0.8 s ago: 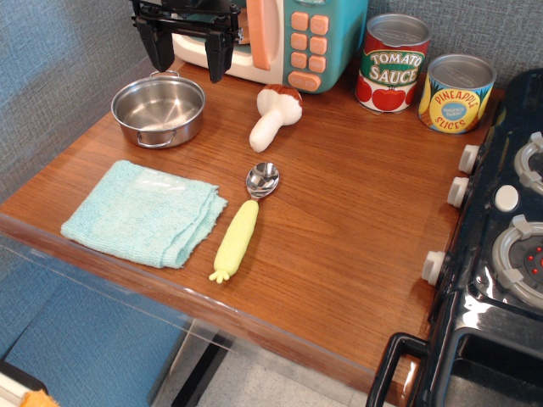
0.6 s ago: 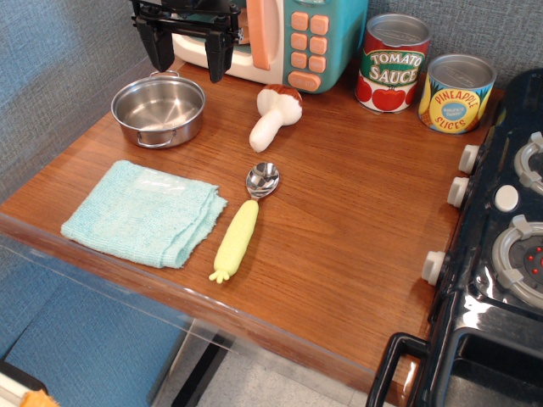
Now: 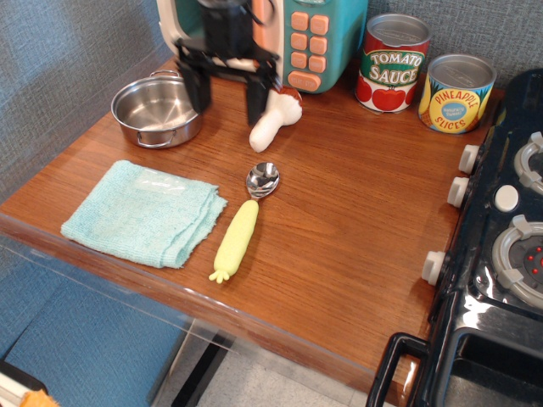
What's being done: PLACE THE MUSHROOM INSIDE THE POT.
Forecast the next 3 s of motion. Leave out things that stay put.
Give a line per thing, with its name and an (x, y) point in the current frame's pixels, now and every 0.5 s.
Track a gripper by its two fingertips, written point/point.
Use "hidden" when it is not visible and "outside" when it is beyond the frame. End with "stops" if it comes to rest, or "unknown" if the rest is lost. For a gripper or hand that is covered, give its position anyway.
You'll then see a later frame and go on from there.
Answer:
white plush mushroom with brown cap: (275, 114) (275, 114) (275, 87) (222, 51) (165, 49) (155, 83) (148, 103)
black robot gripper: (200, 113)/(255, 125) (233, 138)/(274, 145) (247, 114)/(276, 120) (206, 76)/(230, 82) (152, 75)/(176, 81) (141, 83)/(182, 89) (135, 88)/(186, 94)

